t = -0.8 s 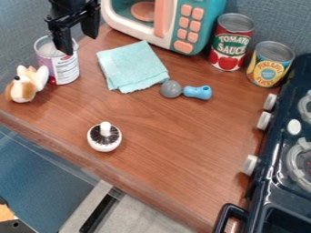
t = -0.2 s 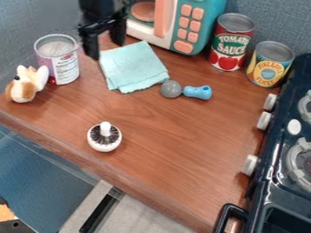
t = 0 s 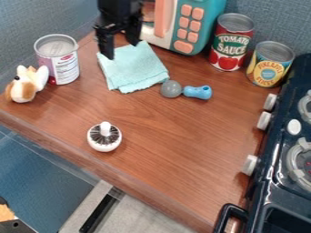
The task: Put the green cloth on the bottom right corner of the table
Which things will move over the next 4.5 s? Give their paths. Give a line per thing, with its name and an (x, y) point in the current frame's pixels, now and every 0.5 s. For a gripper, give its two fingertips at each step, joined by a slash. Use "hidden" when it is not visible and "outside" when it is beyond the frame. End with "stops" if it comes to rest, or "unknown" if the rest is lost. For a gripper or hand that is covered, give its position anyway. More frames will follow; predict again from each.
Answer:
green cloth: (133, 67) (133, 67) (130, 73) (126, 84) (126, 96) (158, 112) (189, 138) (198, 165) (199, 168) (198, 166)
gray spoon with blue handle: (186, 90) (186, 90) (186, 91) (190, 93) (192, 93) (202, 95) (215, 98) (219, 96) hidden hidden
black robot gripper: (109, 59)/(134, 46) (117, 70)/(140, 59) (117, 78)/(139, 66) (112, 90)/(136, 77) (112, 101)/(137, 89) (142, 117)/(170, 106) (172, 142)/(203, 132) (180, 169)/(214, 159) (180, 159)/(216, 148) (177, 143)/(215, 132)

